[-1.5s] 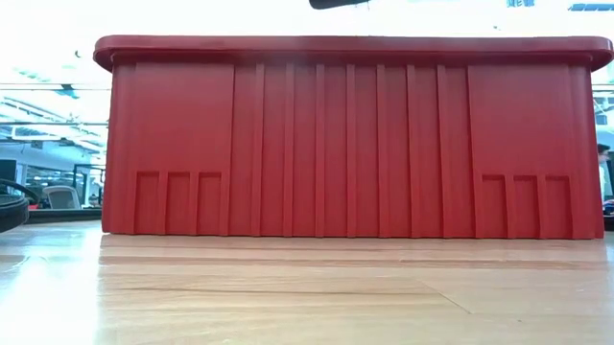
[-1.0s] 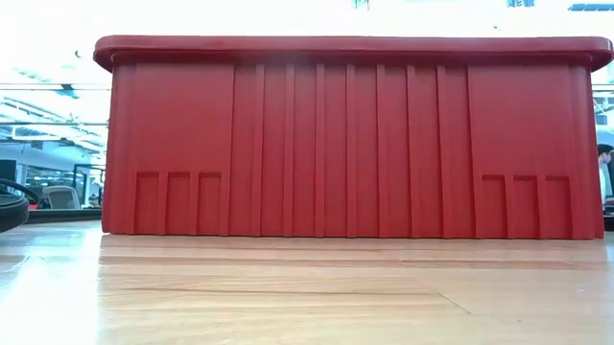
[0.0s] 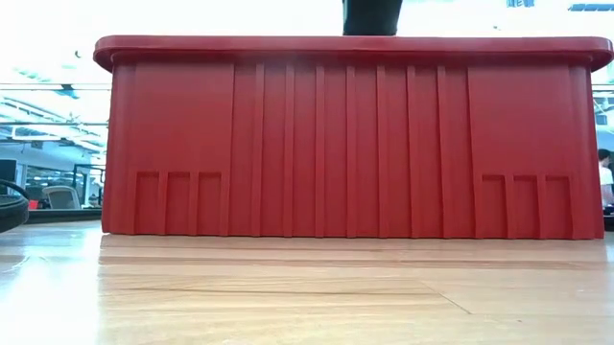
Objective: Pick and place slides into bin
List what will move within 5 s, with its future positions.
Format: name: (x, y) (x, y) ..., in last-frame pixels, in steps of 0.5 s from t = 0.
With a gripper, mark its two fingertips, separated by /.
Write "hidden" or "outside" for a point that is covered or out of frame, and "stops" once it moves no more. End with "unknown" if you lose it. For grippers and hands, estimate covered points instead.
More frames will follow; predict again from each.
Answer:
left gripper: outside outside (265, 7)/(261, 12) (258, 13)/(254, 19) (252, 18)/(247, 25) (247, 23)/(241, 30) (247, 23)/(241, 30) (248, 23)/(242, 30) (248, 23)/(242, 30) (248, 24)/(242, 30) (248, 13)/(245, 21)
right gripper: outside outside (360, 107)/(364, 113) (360, 131)/(364, 136) (361, 154)/(365, 159) (362, 173)/(365, 178) (361, 176)/(364, 181) (359, 177)/(364, 182) (356, 173)/(368, 179) (352, 168)/(372, 175) (348, 151)/(372, 159)

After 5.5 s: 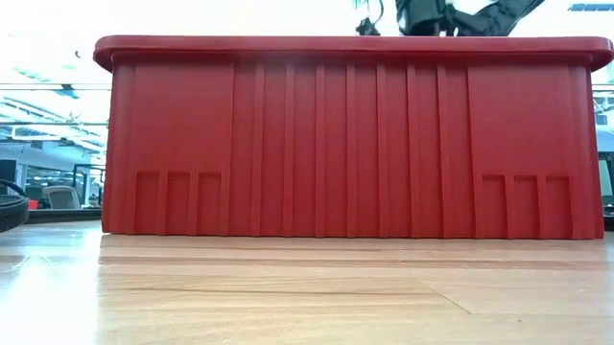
black slide sandal: (4, 213) (4, 213) (4, 213) (4, 213) (4, 213) (4, 213) (4, 213) (4, 214) (6, 215) (9, 220) (7, 231)
right gripper: (336, 103)/(360, 113) (305, 35)/(331, 51) (348, 21)/(350, 17) (367, 11)/(359, 1) (369, 5)/(362, 0) (370, 4)/(365, 0) (370, 6)/(365, 0) (372, 11)/(368, 2) stops

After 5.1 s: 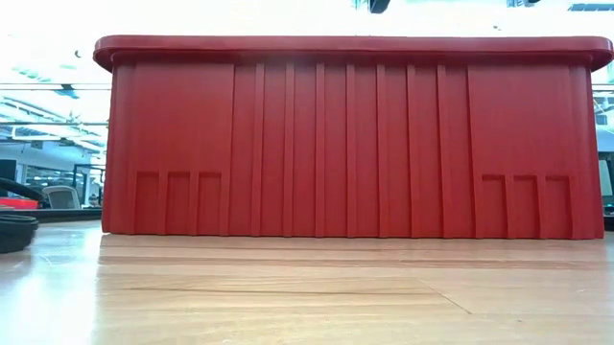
black slide sandal: (7, 233) hidden hidden hidden (256, 0) hidden (291, 0) (288, 0) (286, 0) (302, 5) (332, 22)
right gripper: (374, 11)/(369, 2) outside outside outside outside outside (349, 16)/(357, 15) (342, 17)/(350, 16) (335, 17)/(342, 16) (312, 0)/(319, 0) (331, 14)/(338, 20)

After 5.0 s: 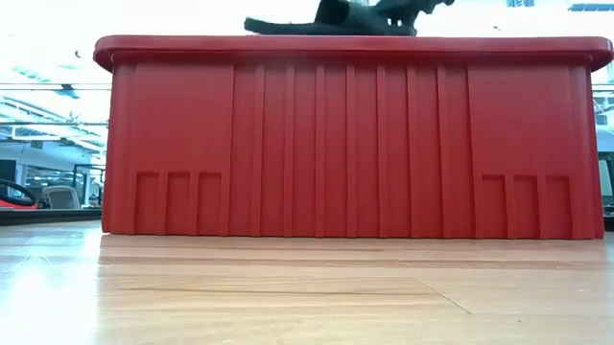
right gripper: (331, 14)/(338, 20) (337, 66)/(343, 71) (333, 121)/(339, 126) (328, 153)/(334, 158) (322, 169)/(328, 174) (312, 173)/(325, 178) (306, 171)/(330, 179) (317, 131)/(342, 139) (332, 82)/(355, 89) (348, 27)/(366, 28) (360, 6)/(367, 0)

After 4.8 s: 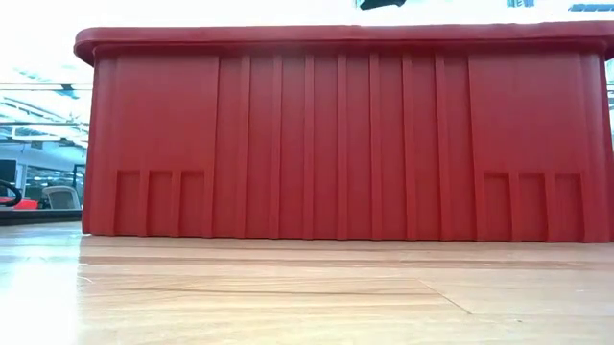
left gripper: outside outside outside outside outside outside (117, 0)/(125, 3) (119, 0)/(129, 7) (126, 6)/(131, 17) (119, 0)/(134, 8) (109, 4)/(128, 14)
right gripper: (361, 7)/(369, 0) (360, 6)/(365, 0) outside outside (499, 0)/(487, 1) (514, 0)/(503, 3) (530, 5)/(519, 11) (531, 9)/(519, 23) (518, 0)/(490, 11) (513, 0)/(486, 16) (512, 0)/(486, 18)

